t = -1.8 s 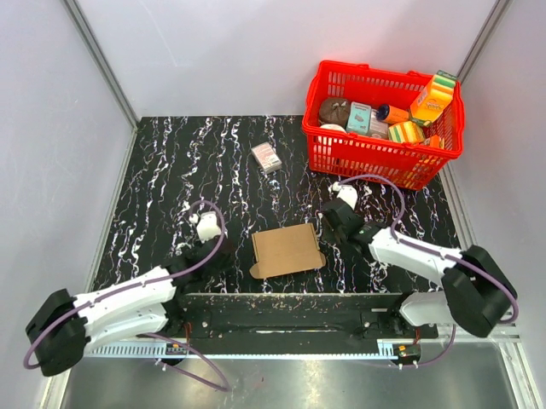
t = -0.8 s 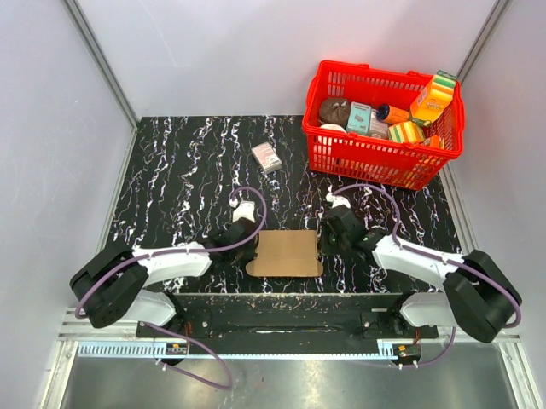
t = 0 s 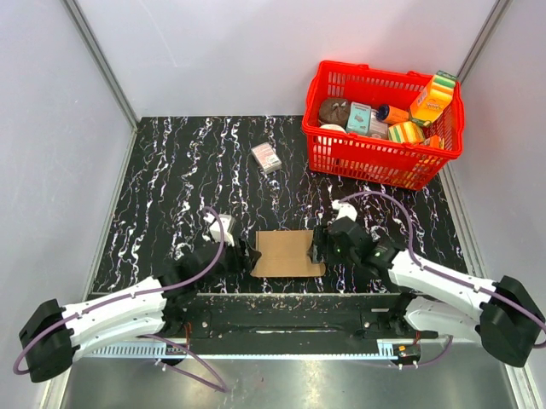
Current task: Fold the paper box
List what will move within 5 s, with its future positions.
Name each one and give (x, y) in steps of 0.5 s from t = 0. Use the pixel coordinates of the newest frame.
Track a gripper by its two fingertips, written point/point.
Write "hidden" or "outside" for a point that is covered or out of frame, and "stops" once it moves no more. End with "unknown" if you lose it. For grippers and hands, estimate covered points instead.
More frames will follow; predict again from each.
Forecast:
left gripper: (260, 253)/(253, 269) (259, 249)/(252, 264) (273, 268)/(260, 283) (269, 270)/(258, 285) (270, 272)/(259, 286) (273, 274)/(261, 287) stops
right gripper: (309, 252)/(316, 263) (324, 234)/(327, 251) (311, 254)/(318, 266) (304, 267)/(311, 278) (300, 265)/(309, 277) (301, 267)/(310, 278) (302, 267)/(310, 278) (303, 268)/(311, 279) (303, 268)/(311, 279) (306, 270)/(315, 281) (307, 271)/(316, 282)

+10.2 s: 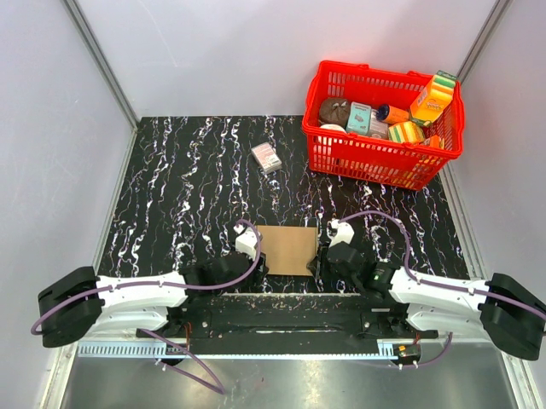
left gripper: (269, 269)/(260, 281) (268, 268)/(260, 280) (268, 267)/(259, 279) (268, 265)/(259, 278) (269, 263)/(260, 276) (269, 263)/(260, 276) (267, 262)/(259, 275) (265, 261)/(257, 274) (268, 249)/(258, 267) (277, 243)/(269, 257) (283, 241)/(275, 254)

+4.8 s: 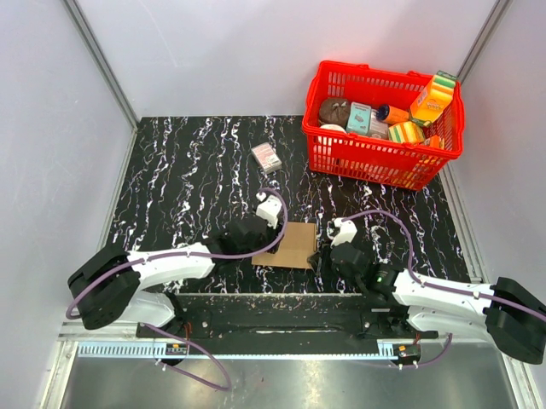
left gripper: (282, 240)/(274, 253) (286, 241)/(277, 256) (286, 241)/(277, 255) (286, 240)/(277, 254) (288, 238)/(279, 252) (291, 234)/(281, 250) (295, 230)/(283, 247) (285, 224)/(274, 239) (274, 218)/(264, 231) (263, 213)/(255, 223) (267, 225)/(260, 237)
right gripper: (307, 259)/(316, 273) (308, 259)/(317, 273) (307, 259)/(314, 272) (310, 256)/(314, 269) (311, 255)/(315, 268) (313, 254)/(317, 267) (314, 252)/(319, 267) (318, 253)/(323, 268) (322, 254)/(326, 270) (326, 255)/(330, 272) (326, 257)/(330, 273)

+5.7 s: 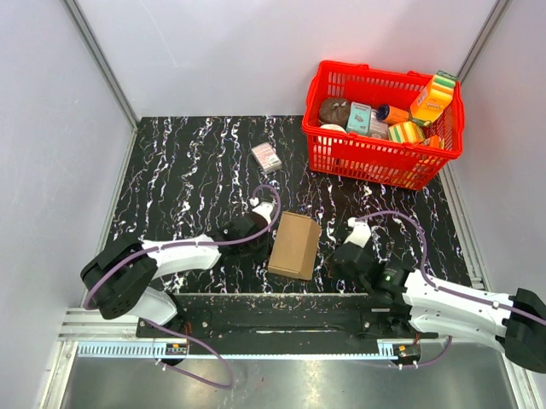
left gripper: (272, 241)/(268, 255) (276, 243)/(274, 257) (280, 246)/(277, 259) (281, 246)/(277, 259) (268, 218)/(264, 229) (276, 217)/(271, 228) (281, 217)/(276, 228) (280, 218)/(276, 229) (277, 226)/(273, 237) (275, 247)/(271, 258) (274, 255)/(271, 266)
right gripper: (327, 259)/(330, 274) (320, 261)/(324, 275) (312, 259)/(317, 272) (318, 257)/(322, 270) (326, 227)/(330, 240) (320, 223)/(324, 236) (316, 222)/(319, 233) (315, 222)/(319, 234) (323, 227)/(327, 238) (323, 249)/(327, 260) (310, 262)/(315, 274)

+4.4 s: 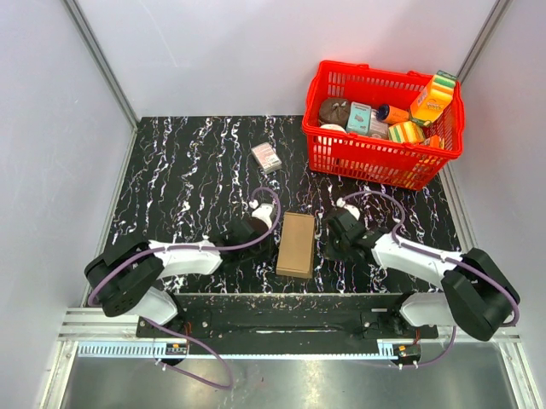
left gripper: (276, 246)/(271, 257) (275, 255)/(271, 266) (273, 257)/(270, 269) (266, 249)/(260, 264) (246, 238)/(241, 252) (265, 222)/(260, 233) (276, 222)/(270, 231) (280, 222)/(274, 231) (281, 222)/(275, 232) (266, 214)/(261, 229) (246, 227)/(239, 244)
right gripper: (325, 247)/(329, 258) (310, 262)/(315, 273) (314, 262)/(318, 274) (325, 255)/(327, 269) (343, 241)/(347, 253) (329, 225)/(334, 235) (321, 220)/(325, 230) (319, 220)/(323, 229) (319, 220)/(323, 229) (335, 211)/(333, 228) (343, 222)/(348, 242)

